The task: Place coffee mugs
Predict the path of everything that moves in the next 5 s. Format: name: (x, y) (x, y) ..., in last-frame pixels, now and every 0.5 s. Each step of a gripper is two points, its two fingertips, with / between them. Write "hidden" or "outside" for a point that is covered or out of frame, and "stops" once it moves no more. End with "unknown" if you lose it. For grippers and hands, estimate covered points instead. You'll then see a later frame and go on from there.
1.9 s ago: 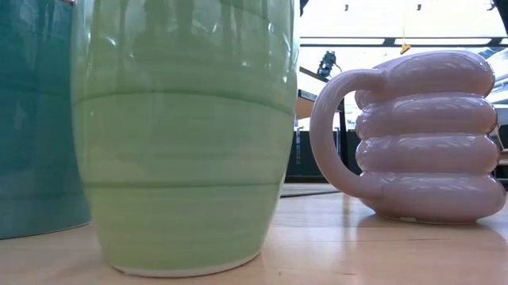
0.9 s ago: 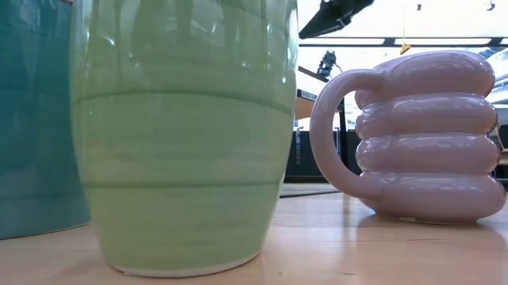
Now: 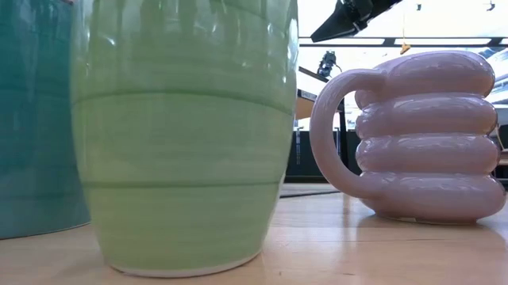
robot's left gripper: (120, 131)/(116, 130) (111, 152)/(106, 152) (112, 120)/(112, 120) (134, 62)/(134, 61) (161, 73)/(161, 73) (168, 87)/(169, 86) (170, 92)/(170, 92) (172, 94)/(172, 94) (178, 94)/(178, 94) stops

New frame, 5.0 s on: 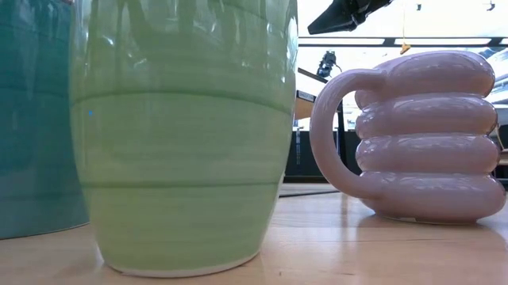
robot's left gripper: (180, 92)/(177, 93) (180, 83)/(177, 84) (193, 40)/(190, 36) (175, 46)/(169, 37) (192, 50)/(183, 44) (196, 53)/(189, 50) (197, 57)/(190, 55) (197, 57)/(190, 56) (198, 57)/(192, 56) (198, 57)/(192, 56) (193, 59)/(187, 58)
robot's right gripper: (310, 29)/(311, 31) (310, 29)/(311, 31) (310, 29)/(311, 31) (315, 30)/(314, 32) (351, 42)/(347, 47) (482, 28)/(471, 45) outside outside outside outside outside

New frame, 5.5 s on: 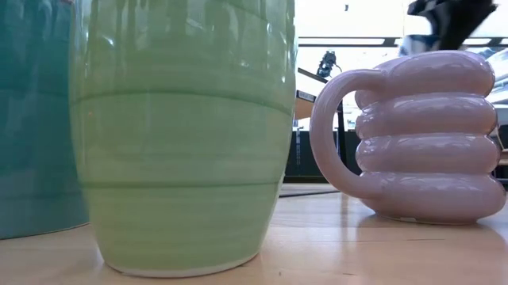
flower-patterned mug: (421, 63) (350, 63) (311, 49) hidden hidden hidden hidden hidden hidden hidden hidden
robot's left gripper: (191, 59)/(185, 58) (195, 35)/(190, 32) (188, 15)/(184, 9) stops
robot's right gripper: (439, 64)/(437, 64) (360, 50)/(359, 50) (309, 47)/(308, 48) (283, 69)/(282, 69) (283, 70)/(281, 70) (276, 69)/(272, 69) (269, 67)/(264, 67) (263, 66)/(257, 66) (260, 66)/(251, 64) (249, 74)/(240, 70) (243, 70)/(235, 65)

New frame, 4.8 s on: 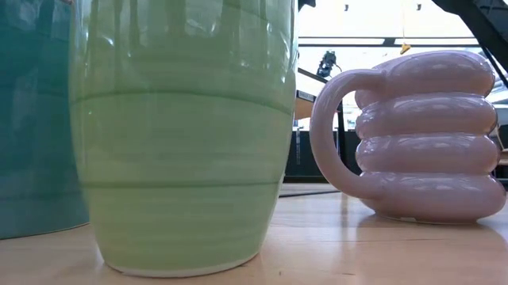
robot's left gripper: (188, 14)/(185, 8) (188, 14)/(185, 8) (188, 14)/(185, 8) (186, 15)/(184, 9) (186, 16)/(183, 9) (197, 8)/(194, 1) (178, 16)/(171, 3) (159, 6)/outside (80, 7)/outside (62, 51)/(63, 30) (71, 79)/(68, 65)
robot's right gripper: (244, 71)/(235, 66) (242, 70)/(234, 65) (241, 70)/(233, 64) (245, 62)/(238, 56) (253, 32)/(248, 29) (274, 16)/(273, 18) (313, 19)/(312, 21) (333, 38)/(333, 40) (334, 58)/(335, 57) (331, 60)/(331, 59) (328, 57)/(328, 56)

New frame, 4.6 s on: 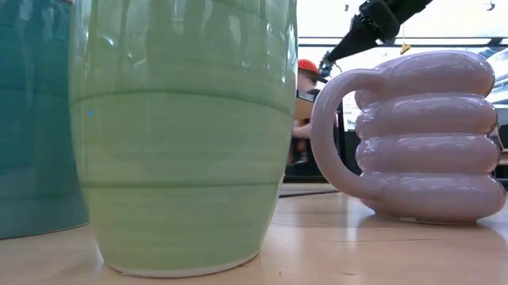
teal mug: (36, 116) (36, 116) (36, 116) (37, 117) (46, 104) hidden hidden hidden hidden hidden hidden
robot's left gripper: (63, 62)/(62, 43) (71, 79)/(69, 66) (78, 92)/(75, 83) (94, 94)/(93, 92) (114, 92)/(113, 91) (134, 53)/(134, 52) (165, 33)/(164, 33) (188, 41)/(188, 40) (191, 65)/(191, 64) (194, 66)/(194, 66) (196, 66)/(196, 66)

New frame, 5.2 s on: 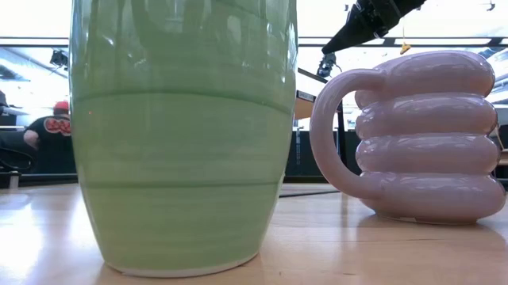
robot's left gripper: (198, 64)/(197, 65) (216, 34)/(214, 34) (200, 37)/(196, 35) (188, 49)/(183, 49) (193, 54)/(189, 54) (191, 64)/(185, 66) (179, 71)/(174, 74) (176, 70)/(171, 74) (175, 63)/(171, 66) (171, 27)/(170, 28) (153, 30)/(153, 31)
robot's right gripper: (325, 51)/(324, 51) (323, 49)/(323, 49) (323, 48)/(323, 48) (321, 45)/(321, 46) (321, 45)/(321, 45) (321, 45)/(321, 45) (321, 44)/(321, 45) (321, 44)/(321, 45) (305, 45)/(306, 47) (274, 53)/(277, 54) (246, 61)/(254, 63)

